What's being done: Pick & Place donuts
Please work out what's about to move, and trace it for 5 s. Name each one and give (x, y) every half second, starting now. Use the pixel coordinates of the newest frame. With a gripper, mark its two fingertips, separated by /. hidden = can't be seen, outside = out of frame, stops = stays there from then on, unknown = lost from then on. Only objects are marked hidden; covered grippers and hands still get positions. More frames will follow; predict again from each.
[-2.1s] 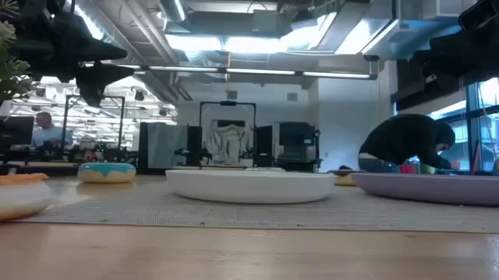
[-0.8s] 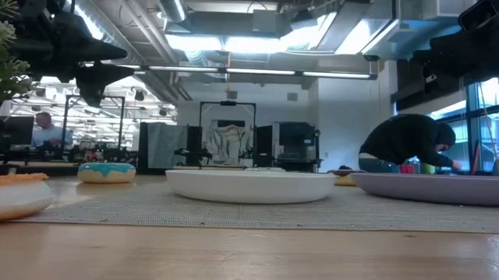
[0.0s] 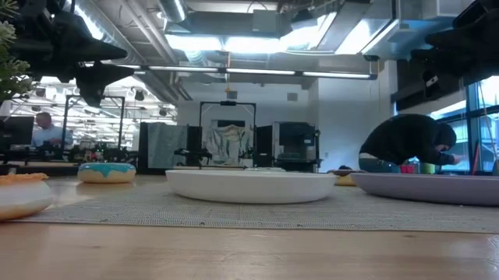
chocolate-glazed donut: (347, 177) (347, 177) (347, 177) (347, 177) (347, 177) (347, 177) (352, 175) (383, 139) (414, 159) (417, 172) (418, 180)
robot's left gripper: (134, 72)/(127, 57) (134, 72)/(127, 57) (138, 67)/(137, 53) (137, 71)/(138, 59) (136, 73)/(138, 61) (133, 76)/(137, 65) stops
robot's right gripper: (422, 43)/(410, 55) (392, 33)/(392, 43) (357, 58)/(364, 64) (350, 138)/(360, 140) (347, 157)/(363, 158) (347, 181)/(363, 181) (352, 178)/(357, 178) (384, 141)/(387, 143) (414, 161)/(417, 162) (415, 173)/(418, 174) (413, 173)/(421, 174)

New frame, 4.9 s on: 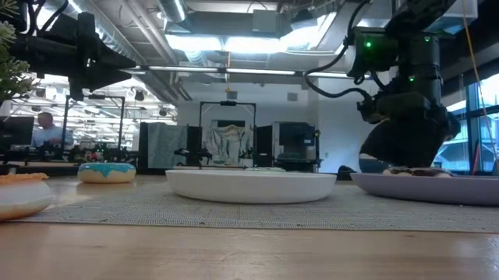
pink-frosted donut: hidden hidden hidden hidden hidden hidden hidden (448, 114) (459, 146) (467, 177) (469, 183)
robot's right gripper: (413, 173)/(421, 174) (390, 136)/(402, 141) (492, 87)/outside outside outside outside outside (456, 123)/(460, 127) (458, 157)/(464, 161) (468, 178)/(480, 184) (468, 154)/(482, 161)

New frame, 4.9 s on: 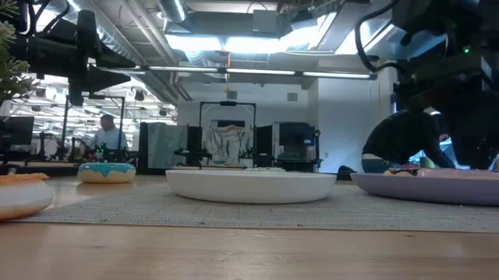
robot's left gripper: (132, 78)/(136, 67) (132, 78)/(136, 65) (134, 76)/(137, 62) (137, 75)/(138, 53) (140, 79)/(150, 64) (184, 118)/(200, 112) (194, 167)/(209, 165) (198, 177)/(211, 176) (201, 177)/(208, 176) (202, 170)/(206, 170) (218, 142)/(220, 141)
robot's right gripper: (466, 165)/(480, 173) (380, 90)/(393, 103) (345, 98)/(358, 107) (353, 107)/(365, 113) (346, 112)/(357, 116) (340, 111)/(351, 116) (340, 111)/(351, 116) (340, 111)/(351, 116) (340, 111)/(351, 116) (347, 114)/(357, 118) (344, 113)/(354, 117)

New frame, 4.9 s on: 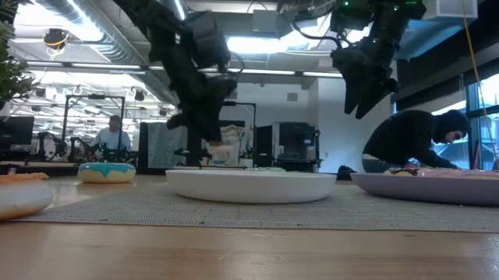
small brown sprinkled donut: (220, 148) (228, 155) (235, 163) (243, 167) (247, 168) (245, 171) (245, 175) (244, 179) stops
green-frosted donut: (265, 176) (265, 176) (265, 176) (265, 176) (265, 176) (265, 176) (265, 176) (265, 176) (265, 176) (267, 175) (280, 172)
robot's left gripper: (216, 145)/(219, 144) (226, 136)/(227, 134) (231, 156)/(233, 154) (235, 169)/(238, 168) (239, 167)/(242, 165) (237, 168)/(242, 165) (224, 159)/(231, 154) (219, 99)/(226, 92) stops
robot's right gripper: (347, 114)/(357, 118) (325, 104)/(336, 110) (324, 103)/(336, 110) (324, 103)/(336, 110) (324, 103)/(336, 110) (325, 103)/(336, 110) (325, 103)/(335, 110) (291, 109)/(302, 119) (266, 162)/(279, 168) (273, 177)/(286, 180) (282, 173)/(285, 173)

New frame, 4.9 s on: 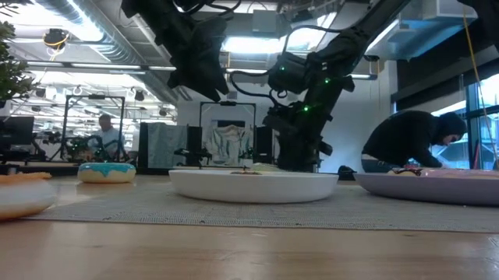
green-frosted donut: (271, 174) (319, 165) (367, 156) (406, 152) (406, 163) (411, 162) (409, 162) stops
robot's left gripper: (218, 101)/(226, 94) (218, 101)/(225, 95) (218, 101)/(225, 95) (218, 101)/(225, 96) (218, 101)/(225, 95) (219, 101)/(225, 95) (218, 101)/(225, 96) (211, 106)/(217, 101) (197, 111)/(203, 105) (220, 81)/(224, 66) (211, 48)/(212, 1)
robot's right gripper: (279, 176)/(282, 177) (324, 143)/(325, 143) (394, 122)/(395, 123) (412, 154)/(413, 154) (405, 161)/(407, 161) (406, 155)/(411, 155) (391, 151)/(398, 150) (387, 150)/(393, 149) (379, 116)/(387, 117) (370, 112)/(374, 113) (370, 111)/(371, 112)

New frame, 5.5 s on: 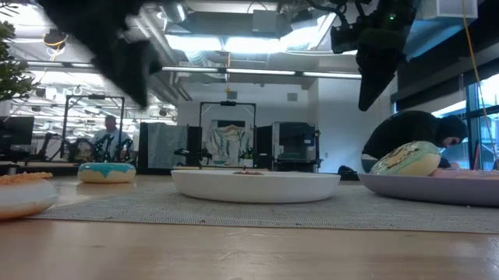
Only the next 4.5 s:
orange-frosted donut: (15, 196) (15, 196) (15, 196) (68, 182) (135, 165) (202, 147) (210, 161) (210, 172) (213, 175) (211, 177)
robot's left gripper: (143, 107)/(116, 74) (79, 172)/(28, 159) (68, 177)/(12, 170) (50, 204)/outside (71, 182)/(52, 178) (204, 149)/(204, 145) (212, 159)/(213, 157) (203, 180)/(203, 179) (209, 178)/(210, 178) (205, 179)/(209, 177)

